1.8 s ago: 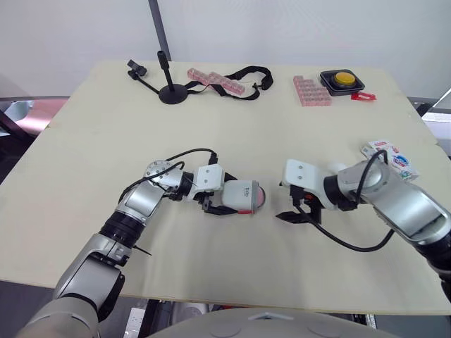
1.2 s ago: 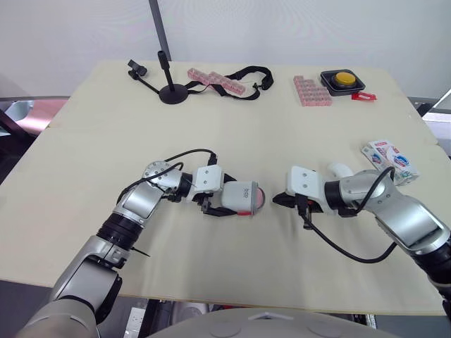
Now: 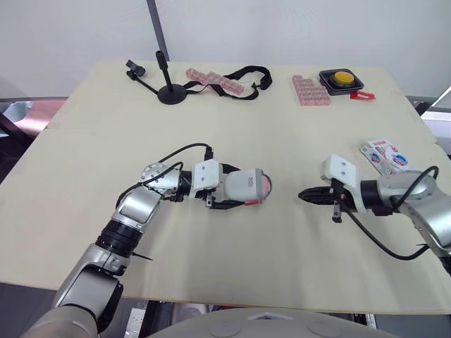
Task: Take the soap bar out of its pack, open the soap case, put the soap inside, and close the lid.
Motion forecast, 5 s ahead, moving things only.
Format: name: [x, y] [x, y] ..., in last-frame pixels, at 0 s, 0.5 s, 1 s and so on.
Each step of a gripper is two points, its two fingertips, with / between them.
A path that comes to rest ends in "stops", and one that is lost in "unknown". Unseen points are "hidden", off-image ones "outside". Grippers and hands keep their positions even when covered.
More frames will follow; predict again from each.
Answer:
white soap case body with red tab: [244, 186] [249, 185] [254, 184] [254, 186] [256, 186] [260, 188] [264, 190] [267, 192] [269, 194] stops
pink soap bar: [252, 186] [258, 185] [264, 184] [264, 185] [266, 185] [270, 186] [275, 187] [277, 188] [277, 191] stops
left gripper: [243, 171]/[245, 203] [248, 169]/[251, 202] [254, 168]/[256, 202] [254, 170]/[256, 204] [256, 169]/[259, 204] [251, 172]/[255, 206] [247, 175]/[251, 208] [249, 176]/[253, 209] [261, 175]/[265, 207] [272, 174]/[277, 206] [274, 176]/[279, 210]
right gripper: [300, 193]/[298, 196] [289, 191]/[283, 197] [277, 189]/[268, 198] [267, 189]/[257, 196] [264, 189]/[255, 194] [268, 189]/[260, 197] [272, 188]/[265, 200] [275, 187]/[269, 202] [275, 186]/[271, 203] stops

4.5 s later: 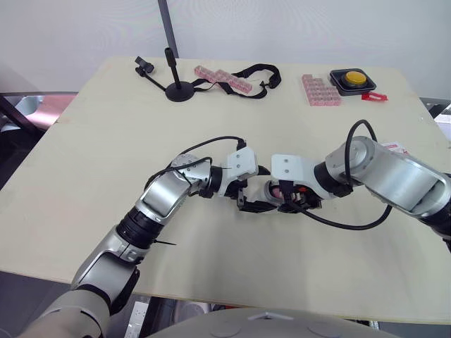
white soap case body with red tab: [271, 196] [271, 197] [271, 197] [272, 198] [273, 199] [274, 199] [258, 195] [249, 195] [245, 204] [244, 212] [247, 211]
pink soap bar: [277, 193] [277, 193] [277, 194] [278, 195] [279, 195] [278, 196] [260, 192] [250, 191] [246, 200] [244, 209] [247, 208]
white soap case lid: hidden hidden hidden hidden hidden hidden hidden [350, 175] [344, 173] stops
left gripper: [272, 174]/[277, 206] [274, 176]/[279, 210] [275, 179]/[280, 212] [275, 184]/[279, 208] [275, 184]/[279, 207] [272, 185]/[276, 207] [253, 182]/[258, 204] [243, 182]/[249, 204] [240, 190]/[244, 213] [238, 197]/[241, 222] [242, 196]/[244, 221]
right gripper: [275, 185]/[273, 205] [275, 186]/[273, 205] [275, 186]/[273, 206] [275, 187]/[274, 207] [276, 184]/[275, 213] [281, 182]/[280, 218] [307, 180]/[301, 208] [350, 186]/[336, 209] [381, 199]/[363, 217] [397, 200]/[375, 214] [363, 161]/[341, 173]

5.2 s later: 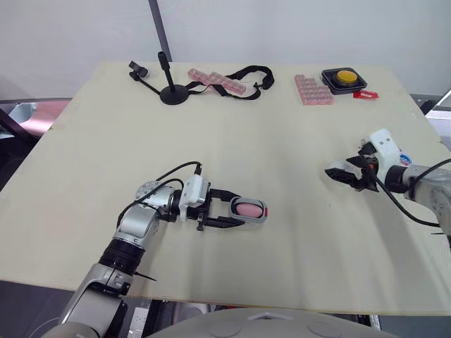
white soap case lid: [342, 171] [342, 171] [341, 170] [296, 167] [267, 188] [258, 195] [256, 195] [255, 194] [255, 196] stops
left gripper: [243, 198]/[245, 223] [243, 198]/[245, 223] [243, 198]/[245, 223] [244, 195]/[248, 220] [248, 191]/[253, 214] stops
right gripper: [345, 159]/[325, 170] [347, 164]/[325, 176] [345, 165]/[329, 173] [296, 157]/[287, 177] [267, 174]/[261, 198] [257, 181]/[252, 205] [254, 181]/[250, 205] [253, 181]/[250, 205] [253, 182]/[250, 209] [253, 184]/[250, 216] [254, 184]/[252, 221]

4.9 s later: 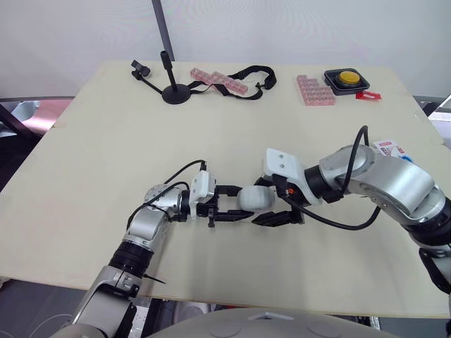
right gripper: [254, 184]/[251, 222] [257, 184]/[256, 219] [265, 184]/[265, 218] [267, 179]/[266, 212] [268, 179]/[267, 213] [284, 187]/[283, 214] [311, 199]/[309, 215] [324, 200]/[322, 206] [286, 171]/[284, 174] [255, 184]/[254, 186] [255, 186]/[254, 188]

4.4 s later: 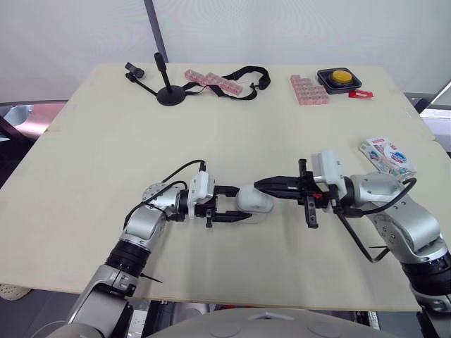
right gripper: [255, 183]/[254, 186] [255, 185]/[254, 188] [256, 187]/[254, 190] [255, 188]/[253, 190] [251, 188]/[250, 190] [248, 187]/[247, 190] [258, 188]/[257, 190] [273, 191]/[272, 194] [276, 198]/[276, 201] [271, 200]/[269, 202] [268, 199]/[268, 201]

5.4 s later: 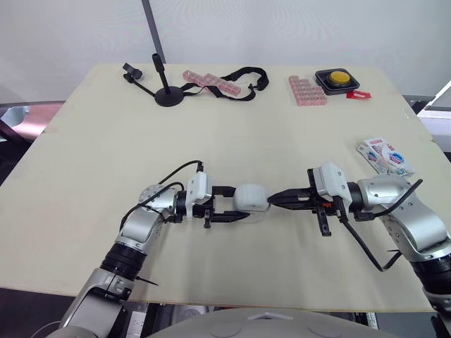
white soap case body with red tab: [250, 206] [250, 207] [251, 207] [251, 207] [251, 207] [251, 207] [250, 206] [248, 208] [246, 212] [243, 215] [240, 217]
white soap case lid: [251, 198] [252, 198] [252, 198] [252, 198] [252, 198] [252, 197] [250, 194] [248, 190] [246, 187] [244, 190] [241, 192]
left gripper: [245, 191]/[249, 214] [246, 191]/[250, 214] [246, 191]/[251, 215] [246, 192]/[251, 215] [246, 192]/[251, 214] [246, 191]/[251, 214] [245, 190]/[249, 211] [244, 193]/[248, 208] [243, 197]/[248, 203] [242, 200]/[248, 204] [232, 206]/[237, 209]
right gripper: [268, 199]/[267, 201] [261, 197]/[260, 199] [254, 195]/[254, 197] [253, 195]/[252, 197] [251, 195]/[249, 197] [264, 190]/[262, 192] [289, 186]/[289, 208] [293, 186]/[293, 226] [292, 182]/[291, 221] [288, 185]/[288, 224] [288, 186]/[287, 224]

